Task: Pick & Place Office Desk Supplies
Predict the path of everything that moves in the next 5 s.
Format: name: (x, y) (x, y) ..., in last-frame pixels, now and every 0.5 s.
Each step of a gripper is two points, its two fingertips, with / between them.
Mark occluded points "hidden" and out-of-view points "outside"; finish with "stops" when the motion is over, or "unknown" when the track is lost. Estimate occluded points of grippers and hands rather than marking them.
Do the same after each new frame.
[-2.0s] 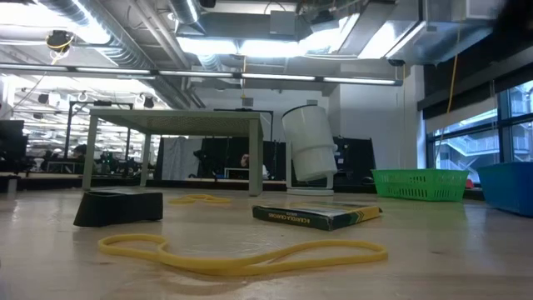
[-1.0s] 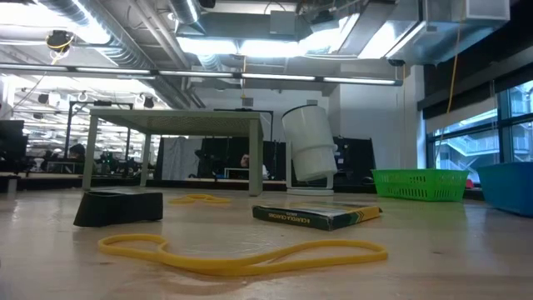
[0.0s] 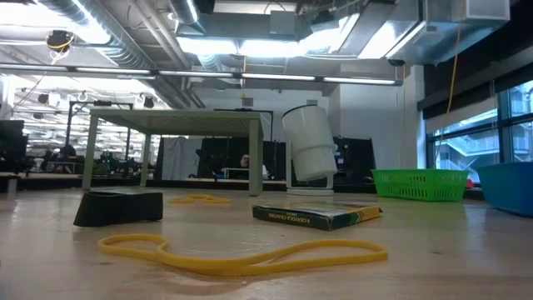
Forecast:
black wedge-shaped block: (119, 208) (119, 208) (119, 208) (140, 209) (145, 209) (174, 208) (196, 205) (222, 158) hidden hidden hidden
robot's left gripper: outside (178, 102)/(172, 84) (116, 151)/(95, 139) (122, 214)/(103, 221) (133, 213)/(117, 215) (173, 228)/(173, 229) (178, 232)/(178, 232) (266, 57)/(266, 56) outside outside outside
robot's right gripper: outside outside outside outside outside outside outside (475, 36)/(458, 67) outside outside outside

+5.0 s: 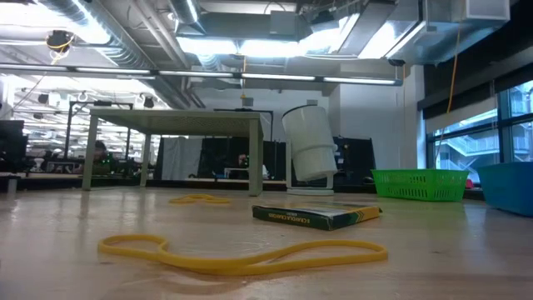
black wedge-shaped block: hidden hidden hidden hidden hidden (401, 74) (417, 134) (415, 158) (416, 169) (416, 180) hidden
robot's left gripper: outside outside outside outside outside outside outside outside outside outside (296, 1)/outside
robot's right gripper: outside outside outside outside outside (394, 75)/(394, 76) (429, 149)/(430, 149) (403, 165)/(404, 165) (411, 172)/(412, 172) (411, 179)/(416, 179) (405, 174)/(421, 170)

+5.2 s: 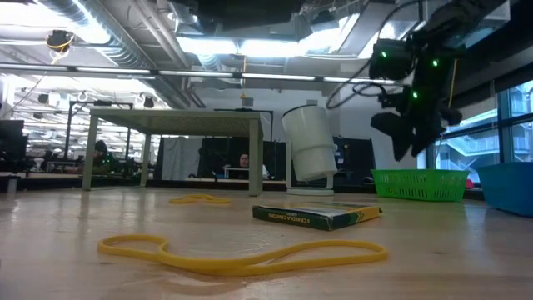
yellow rubber band: (200, 199) (200, 199) (200, 199) (200, 199) (200, 199) (200, 199) (200, 199) (198, 199) (209, 190) (251, 129) (281, 13)
robot's left gripper: (288, 15)/(297, 5) (268, 85)/(275, 82) (209, 161)/(218, 165) (195, 195)/(207, 199) (195, 204)/(204, 208) (200, 181)/(211, 184) (174, 191)/(183, 197) (177, 202)/(184, 206) (193, 201)/(194, 201) (270, 115)/(270, 115) outside
robot's right gripper: (397, 162)/(413, 158) (382, 135)/(396, 133) (376, 124)/(387, 124) (371, 112)/(381, 115) (370, 111)/(380, 115) (370, 111)/(380, 115) (368, 109)/(377, 114) (367, 109)/(377, 113) (367, 109)/(377, 113) (361, 103)/(371, 109) (348, 69)/(355, 80)

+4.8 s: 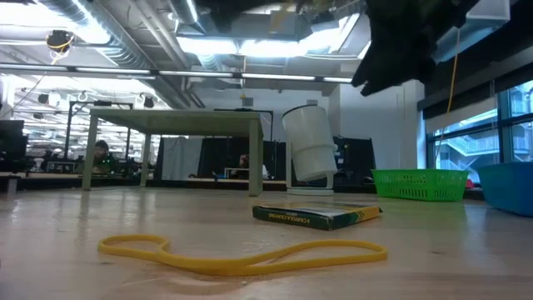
yellow rubber band: (281, 13) hidden hidden hidden (269, 8) (270, 11) (283, 7) (297, 29) (294, 81) (336, 87) (388, 97)
robot's left gripper: outside outside outside outside outside outside outside outside outside (289, 1)/outside (290, 1)/outside
robot's right gripper: (354, 87)/(363, 96) outside/(328, 8) outside/(301, 4) outside/(300, 4) outside/(300, 9) outside/(304, 1) outside/(299, 10) outside (300, 6)/(300, 7) (330, 34)/(330, 34) (381, 65)/(381, 65)

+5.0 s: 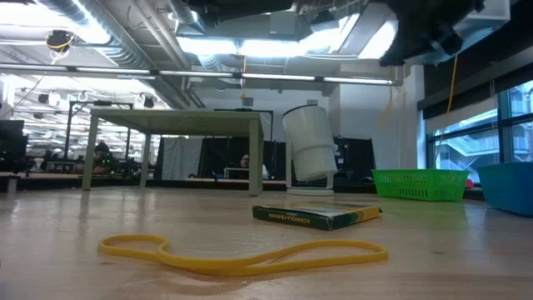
yellow rubber band: (388, 97) (408, 129) (425, 152) hidden hidden hidden hidden hidden hidden hidden hidden
robot's left gripper: (290, 1)/outside (290, 0)/outside (290, 1)/outside (290, 1)/outside (290, 1)/outside outside (255, 51)/(248, 37) (245, 148)/(233, 157) (265, 198)/(256, 212) (270, 195)/(262, 208) (270, 195)/(262, 209)
robot's right gripper: (381, 65)/(381, 65) (404, 91)/(404, 91) (417, 116)/(418, 116) (427, 142)/(432, 140) (420, 149)/(436, 144) (416, 156)/(430, 155) (391, 106)/(394, 116) (380, 101)/(384, 111) (380, 125)/(383, 131) (381, 125)/(386, 136) (361, 133)/(375, 160)

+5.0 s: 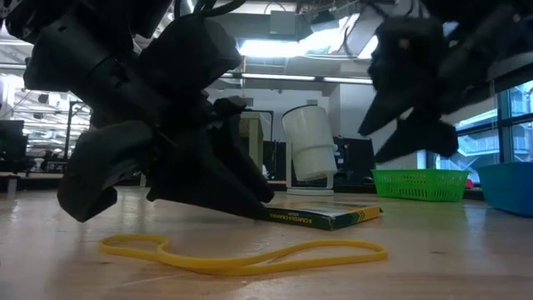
Crayola crayon box: (317, 215) (332, 215) (337, 213) (336, 213) (336, 213) (336, 212) (339, 212) (337, 193) (336, 173) (330, 162) (331, 130)
robot's left gripper: (270, 195)/(262, 209) (284, 203)/(278, 216) (286, 203)/(281, 214) (287, 202)/(283, 213) (286, 203)/(283, 213) (286, 203)/(283, 213) (281, 198)/(276, 212) (282, 187)/(280, 200) (281, 183)/(280, 194) (277, 136)/(276, 146) outside
robot's right gripper: (361, 133)/(375, 160) (349, 192)/(368, 214) (342, 188)/(357, 211) (343, 192)/(359, 218) (339, 184)/(355, 215) (343, 191)/(354, 213) (355, 192)/(361, 207) (330, 152)/(336, 174) (328, 154)/(334, 172) (332, 160)/(334, 168) (319, 126)/(320, 132)

